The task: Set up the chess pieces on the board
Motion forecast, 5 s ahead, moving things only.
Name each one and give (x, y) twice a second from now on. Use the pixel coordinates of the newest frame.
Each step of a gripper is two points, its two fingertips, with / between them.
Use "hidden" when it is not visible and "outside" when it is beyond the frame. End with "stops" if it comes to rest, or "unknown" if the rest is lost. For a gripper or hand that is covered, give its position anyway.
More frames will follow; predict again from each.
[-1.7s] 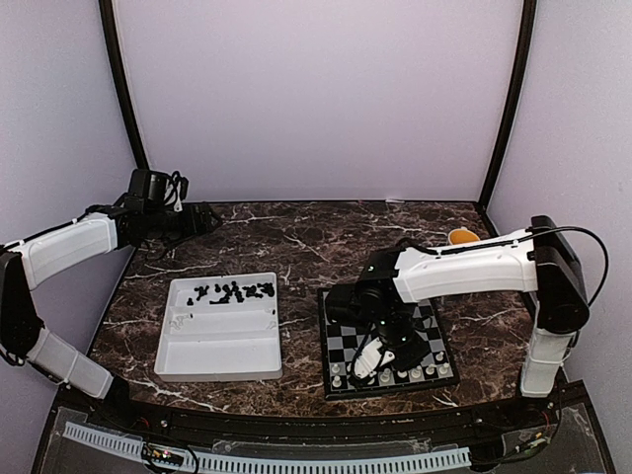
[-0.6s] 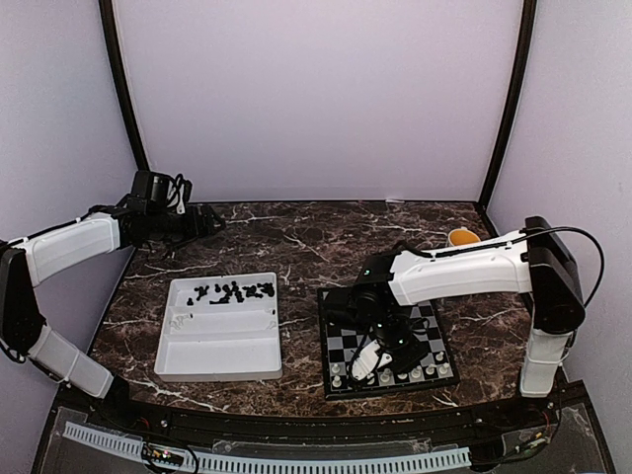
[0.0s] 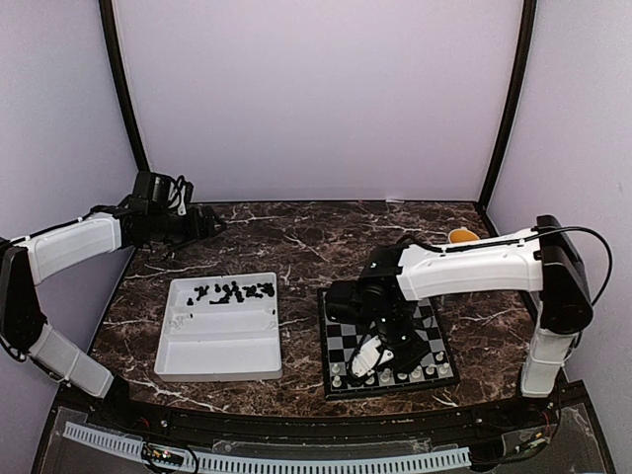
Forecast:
robot's left gripper: (199, 237)/(225, 227) (185, 260)/(205, 255) (212, 301)/(230, 301) (254, 317)/(269, 321) (267, 316)/(280, 321) (253, 307)/(263, 310) (258, 319)/(273, 324) (260, 321)/(267, 325) (259, 314)/(261, 314) (257, 309)/(270, 312) (268, 314)/(281, 313)
robot's right gripper: (412, 371)/(403, 359) (400, 273)/(396, 244) (410, 222)/(421, 210) (398, 236)/(405, 228) (396, 237)/(404, 229) (392, 242)/(399, 234) (388, 247)/(395, 239) (386, 251)/(393, 242) stops

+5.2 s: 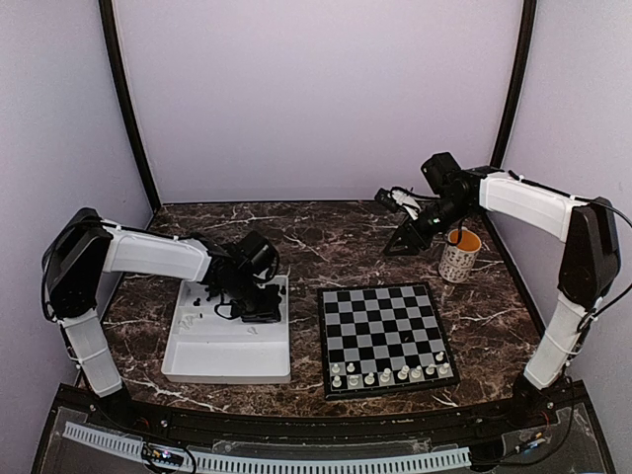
white pawn: hidden hidden hidden hidden (301, 292) (301, 292) (301, 292) (303, 294) (306, 298) (361, 318) (414, 337)
robot's left gripper: (268, 320)/(280, 319) (267, 320)/(276, 319) (264, 322)/(270, 323) (270, 293)/(275, 295) (294, 294)/(298, 298) (295, 294)/(299, 298) (295, 293)/(299, 297) (294, 293)/(298, 298) (283, 278)/(294, 291) (246, 250)/(264, 261) (244, 252)/(261, 263)
robot's right gripper: (385, 253)/(392, 244) (385, 254)/(392, 245) (384, 253)/(390, 245) (341, 262)/(345, 257) (304, 287)/(307, 286) (301, 289)/(302, 290) (301, 290)/(301, 292) (300, 292)/(301, 293) (308, 292)/(308, 292) (371, 310)/(372, 308) (426, 339)/(427, 337)

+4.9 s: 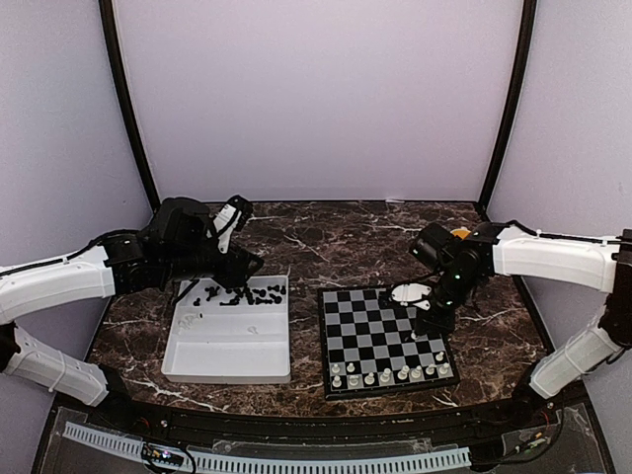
white pawn: (413, 336) (418, 345) (423, 354) (426, 358) stops
white pawn: (252, 330) (252, 330) (252, 330) (252, 330) (252, 330) (252, 330) (253, 329) (253, 329) (254, 329) (259, 328) (265, 328)
robot's left gripper: (243, 251)/(261, 262) (245, 255)/(263, 265) (244, 254)/(262, 265) (243, 257)/(261, 267) (215, 274)/(236, 279) (176, 327)/(195, 327) (180, 329)/(204, 326) (195, 317)/(208, 315) (198, 316)/(209, 315) (202, 314)/(212, 314) (237, 309)/(251, 310)
robot's right gripper: (418, 332)/(418, 330) (428, 346)/(428, 344) (428, 353)/(428, 351) (429, 358)/(429, 353) (417, 343)/(417, 333) (390, 323)/(390, 313) (382, 321)/(383, 312) stops

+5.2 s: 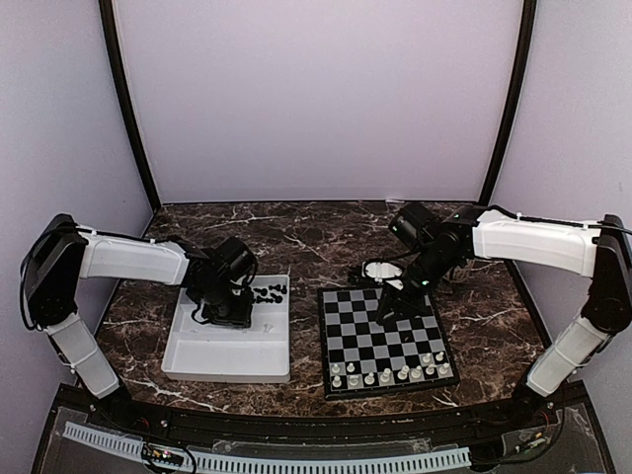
white pawn: (267, 328) (270, 329) (273, 329) (271, 328) (267, 326) hidden hidden (269, 277) (270, 268) (281, 269) (345, 289)
robot's left gripper: (235, 322)/(249, 324) (238, 330)/(248, 330) (256, 321)/(264, 321) (269, 324)/(279, 326) (268, 327)/(274, 329) (268, 297)/(273, 298) (257, 278)/(261, 275) (268, 269)/(270, 264) (270, 265)/(271, 259) (267, 271)/(273, 257) (238, 252)/(249, 240)
robot's right gripper: (379, 323)/(380, 314) (379, 323)/(380, 314) (379, 323)/(380, 314) (380, 322)/(380, 314) (380, 324)/(380, 316) (372, 302)/(373, 293) (320, 267)/(325, 261) (273, 277)/(280, 269) (269, 276)/(272, 273) (276, 282)/(278, 281) (363, 304)/(364, 301)

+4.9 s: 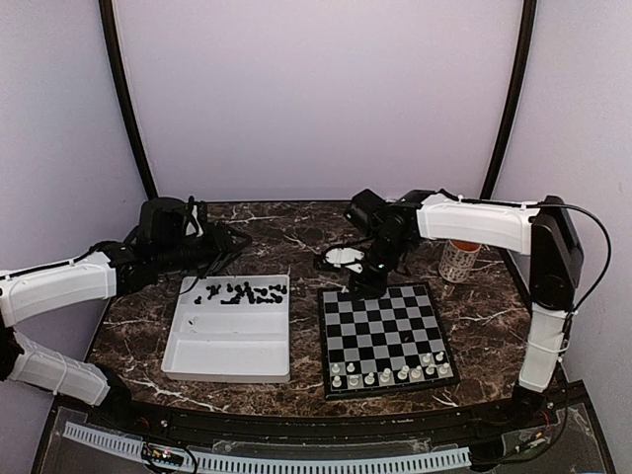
white pawn: (345, 289) hidden hidden hidden (419, 322) (419, 322) (419, 322) (415, 328) (411, 337) (411, 348) (413, 359)
robot's left gripper: (241, 252)/(251, 240) (232, 258)/(244, 247) (229, 266)/(241, 256) (230, 268)/(242, 258) (228, 265)/(241, 256) (222, 246)/(238, 240) (220, 248)/(236, 243) (219, 251)/(235, 246) (219, 255)/(235, 250) stops
robot's right gripper: (351, 299)/(352, 297) (422, 319)/(421, 316) (429, 321)/(428, 319) (430, 324)/(428, 317) (424, 315)/(422, 305) (413, 311)/(415, 300) (412, 317)/(415, 308) (418, 323)/(420, 317) (418, 324)/(419, 322) (411, 347)/(411, 345) (413, 358)/(413, 356)

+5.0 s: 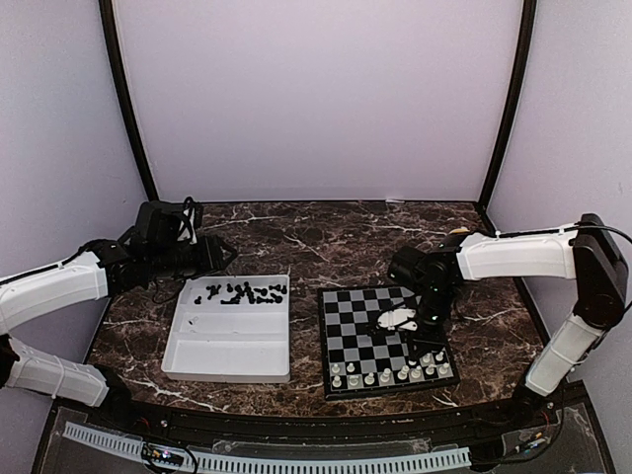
white pawn: (193, 321) (193, 321) (193, 321) hidden hidden hidden hidden hidden hidden hidden (305, 300)
robot's left gripper: (219, 258)/(235, 253) (219, 258)/(235, 253) (202, 293)/(218, 290) (187, 325)/(200, 326) (183, 317)/(196, 320) (187, 320)/(198, 322) (192, 323)/(197, 324) (245, 291)/(249, 293) (294, 305)/(298, 309) (301, 299)/(306, 303) (301, 298)/(305, 303)
robot's right gripper: (413, 358)/(413, 356) (415, 361)/(414, 355) (398, 337)/(398, 327) (387, 318)/(387, 309) (386, 321)/(386, 312) (386, 322)/(386, 313) (386, 321)/(386, 313) (350, 281)/(352, 274) (309, 294)/(311, 290) (305, 297)/(307, 296) (306, 298)/(306, 298)

